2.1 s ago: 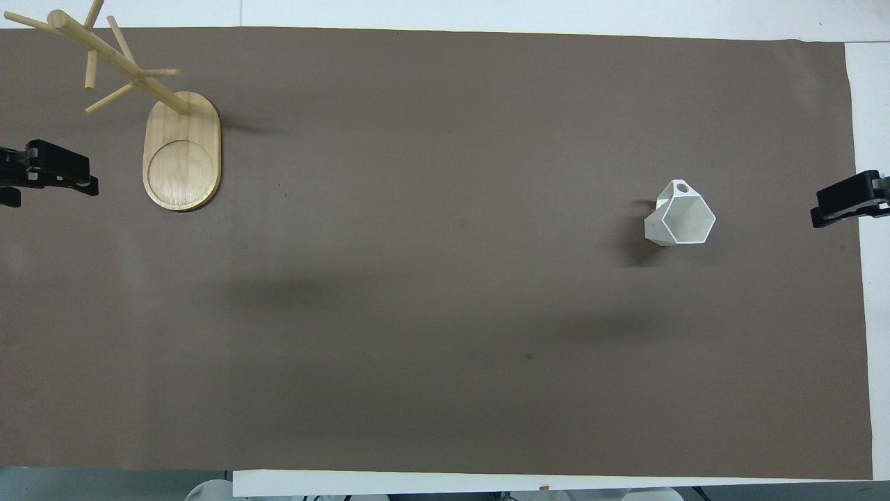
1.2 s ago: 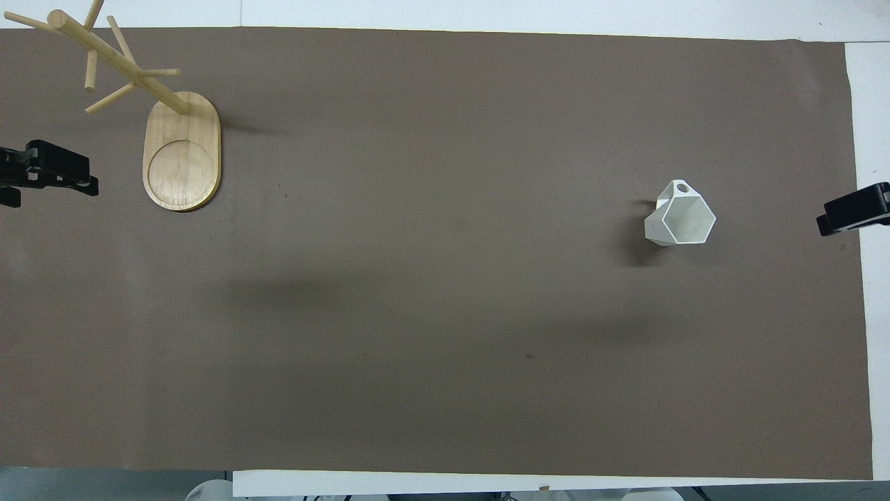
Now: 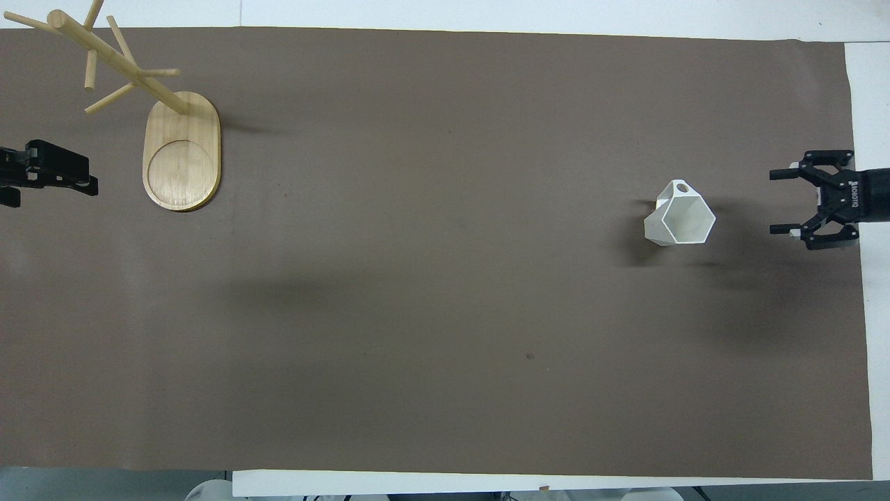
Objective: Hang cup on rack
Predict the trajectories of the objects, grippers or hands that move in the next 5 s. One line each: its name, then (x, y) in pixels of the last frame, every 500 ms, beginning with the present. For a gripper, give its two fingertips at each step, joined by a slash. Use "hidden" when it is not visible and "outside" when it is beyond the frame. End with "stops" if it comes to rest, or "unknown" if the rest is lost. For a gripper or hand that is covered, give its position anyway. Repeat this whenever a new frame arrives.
white hexagonal cup: (680, 216) (680, 216) (680, 216) (680, 216) (675, 217) (645, 212) (557, 184) (447, 171) (368, 196) stops
robot's left gripper: (91, 186)/(19, 198) (91, 186)/(19, 198) (91, 186)/(19, 198) (91, 186)/(19, 198) (91, 186)/(19, 198) (89, 178)/(17, 189) (88, 179)/(16, 191) (84, 176)/(12, 193) (150, 176)/(82, 195) (260, 185)/(197, 197) (340, 191)/(288, 202)
robot's right gripper: (772, 176)/(773, 226) (711, 217)/(714, 264) (690, 208)/(691, 257) (673, 200)/(673, 249) (668, 206)/(668, 252) (638, 201)/(641, 241) (543, 164)/(543, 206) (420, 163)/(414, 204) (371, 188)/(364, 230) stops

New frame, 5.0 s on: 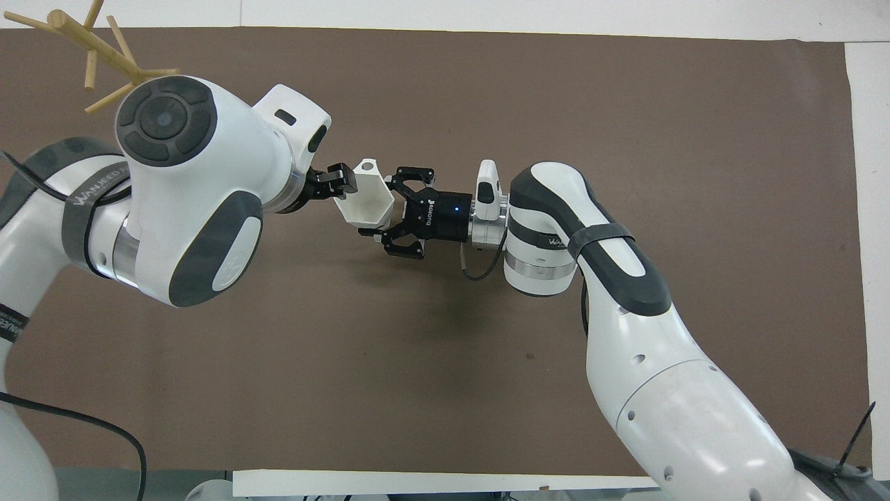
white hexagonal cup: (364, 195) (364, 195) (365, 194) (366, 192) (355, 172) (313, 129) (253, 102) (218, 96) (200, 101) (195, 101) (193, 100)
robot's left gripper: (338, 191)/(286, 202) (356, 194)/(319, 202) (342, 200)/(338, 201) (344, 197)/(339, 198) (337, 186)/(333, 189) (291, 139)/(288, 142) (227, 121)/(225, 125) (184, 113)/(182, 117) (178, 123)/(176, 126) (167, 120)/(165, 123) (165, 120)/(163, 122)
robot's right gripper: (368, 186)/(360, 228) (368, 186)/(360, 228) (369, 185)/(362, 227) (371, 182)/(363, 225) (436, 153)/(424, 201) (575, 142)/(569, 193) (682, 164)/(678, 212) (770, 150)/(748, 199) (841, 199)/(791, 234) (873, 239)/(801, 238) (856, 257)/(784, 237)

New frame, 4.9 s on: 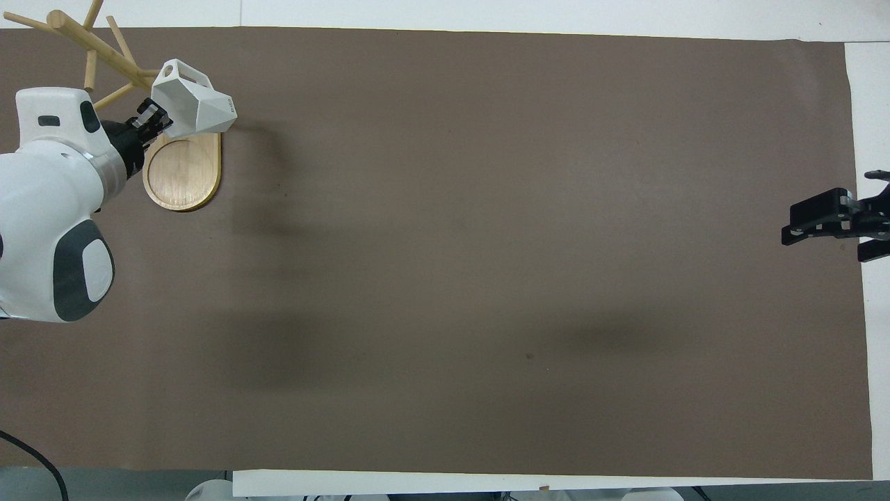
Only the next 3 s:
white hexagonal cup: (193, 100) (192, 100) (189, 100) (189, 99) (181, 79) (180, 87) (178, 95)
robot's left gripper: (164, 119)/(163, 122) (164, 120)/(162, 122) (160, 120)/(158, 122) (160, 118)/(158, 121) (156, 104)/(139, 131) (172, 86)/(138, 129) (143, 139)/(80, 170)
robot's right gripper: (859, 253)/(787, 237) (851, 264)/(780, 240) (871, 268)/(800, 241) stops

